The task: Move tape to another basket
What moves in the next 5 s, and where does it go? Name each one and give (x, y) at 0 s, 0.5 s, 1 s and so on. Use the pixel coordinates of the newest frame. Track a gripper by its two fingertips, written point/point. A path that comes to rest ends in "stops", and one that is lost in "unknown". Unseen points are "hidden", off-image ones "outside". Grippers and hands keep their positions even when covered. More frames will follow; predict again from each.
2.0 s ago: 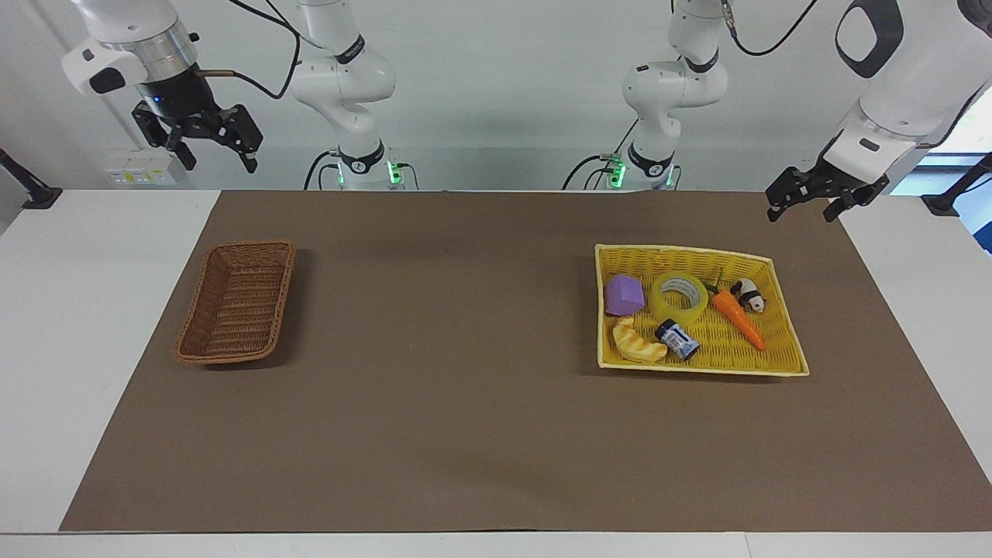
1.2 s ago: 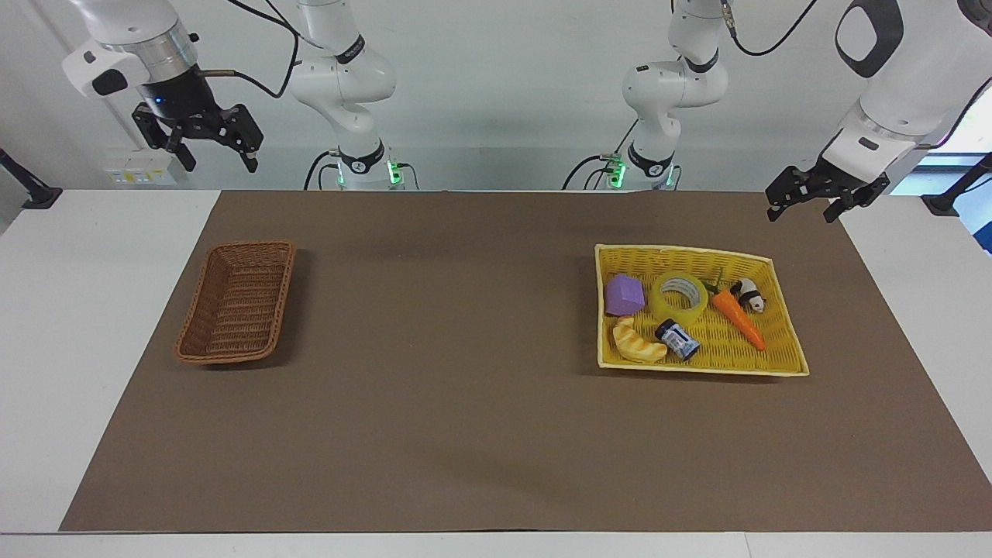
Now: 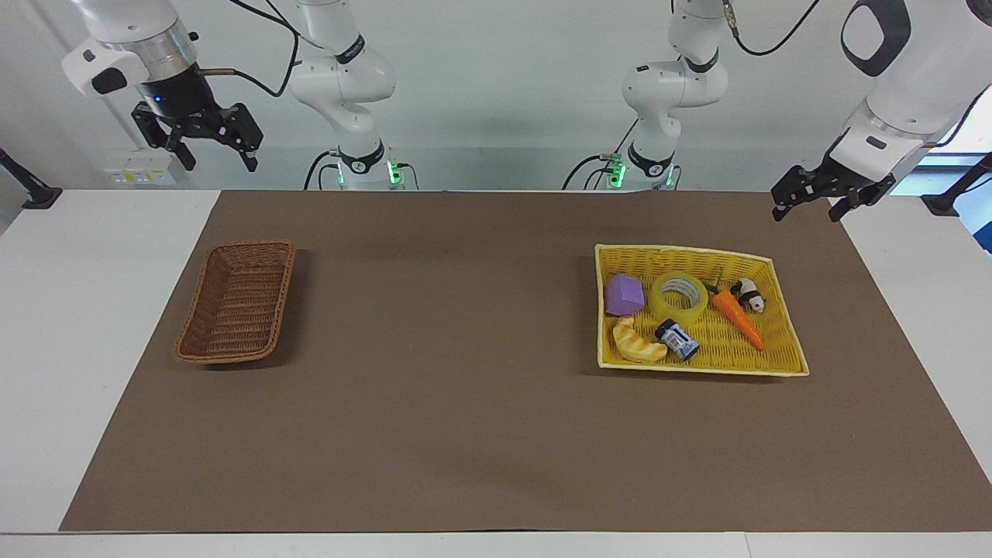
yellow tape roll: (677, 296) (677, 296) (677, 296) (677, 296) (677, 296) (677, 296) (677, 296) (677, 296) (677, 292) (688, 282) (715, 259)
robot's left gripper: (779, 217)/(832, 217) (778, 218)/(831, 218) (777, 227)/(830, 228) (757, 248)/(809, 253) (746, 259)/(797, 273) (711, 273)/(756, 290) (685, 287)/(725, 306) (679, 301)/(716, 320) (690, 306)/(699, 311) (702, 297)/(711, 302) (729, 273)/(741, 276)

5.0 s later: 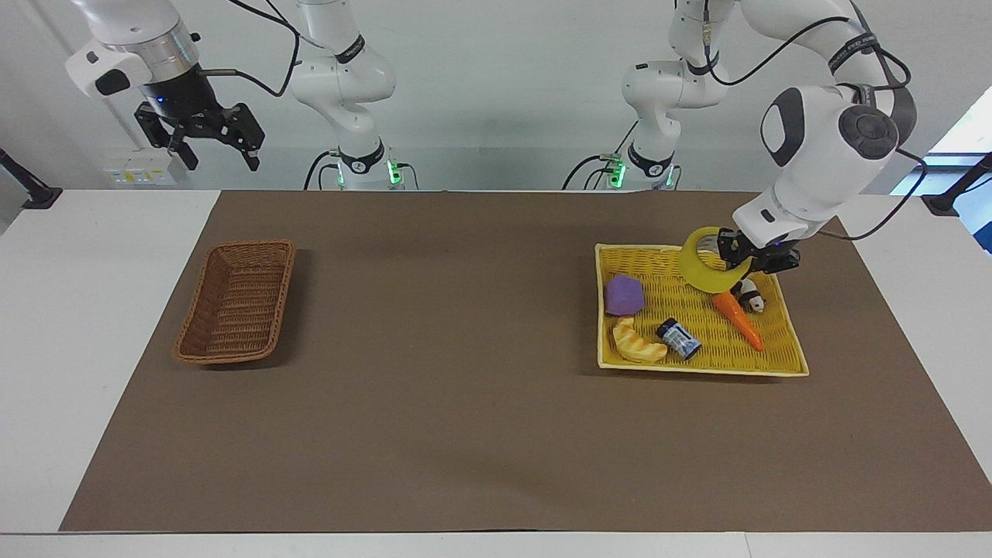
yellow tape roll: (715, 259) (724, 245) (656, 240) (572, 215) (507, 184) (477, 175) (462, 177) (460, 178) (461, 180) (456, 184) (435, 199)
robot's left gripper: (729, 273)/(741, 276) (741, 253)/(753, 253) (675, 247)/(687, 246) (587, 227)/(598, 228) (518, 196)/(529, 200) (482, 189)/(492, 194) (472, 194)/(482, 199) (472, 195)/(482, 201) (471, 196)/(481, 202) (468, 193)/(487, 203) (485, 186)/(526, 206)
robot's right gripper: (196, 165)/(254, 166) (225, 163)/(278, 160) (287, 158)/(335, 152) (361, 156)/(404, 148) (427, 188)/(469, 182) (431, 190)/(468, 183) (419, 177)/(454, 167) (420, 173)/(455, 163) (434, 169)/(458, 163) (438, 169)/(459, 165) (414, 184)/(436, 181)

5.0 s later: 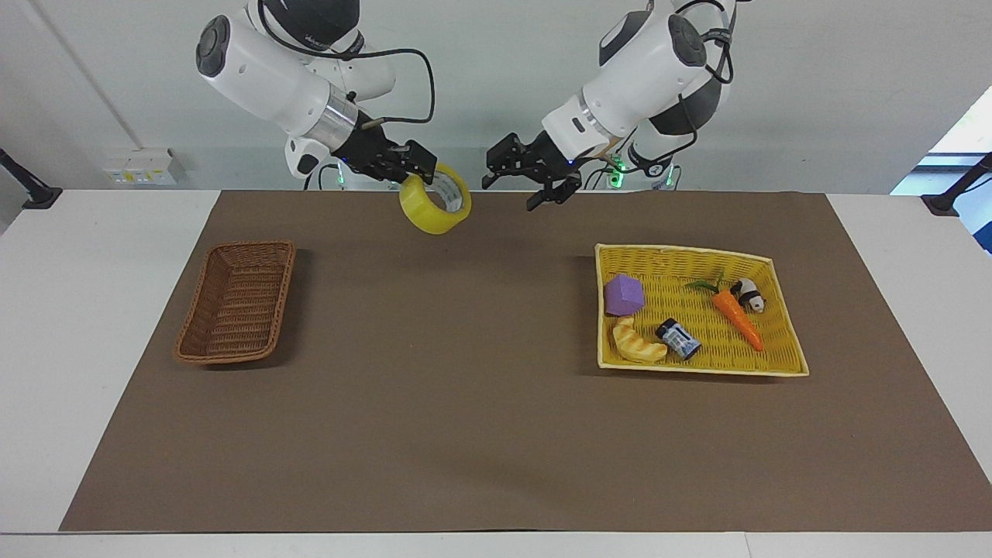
yellow tape roll: (436, 198) (332, 233) (263, 259) (245, 273) (245, 279) (239, 286) (231, 291) stops
robot's left gripper: (485, 186)/(526, 206) (558, 220)/(601, 232) (658, 254)/(707, 260) (745, 238)/(795, 246) (784, 212)/(842, 218) (768, 211)/(825, 216) stops
robot's right gripper: (415, 184)/(436, 181) (308, 219)/(332, 218) (241, 248)/(263, 245) (223, 262)/(246, 260) (222, 268)/(244, 267) (218, 273)/(245, 271) (194, 278)/(234, 275) (208, 280)/(253, 282) (241, 237)/(287, 244) (205, 165)/(256, 173) (201, 159)/(255, 164)

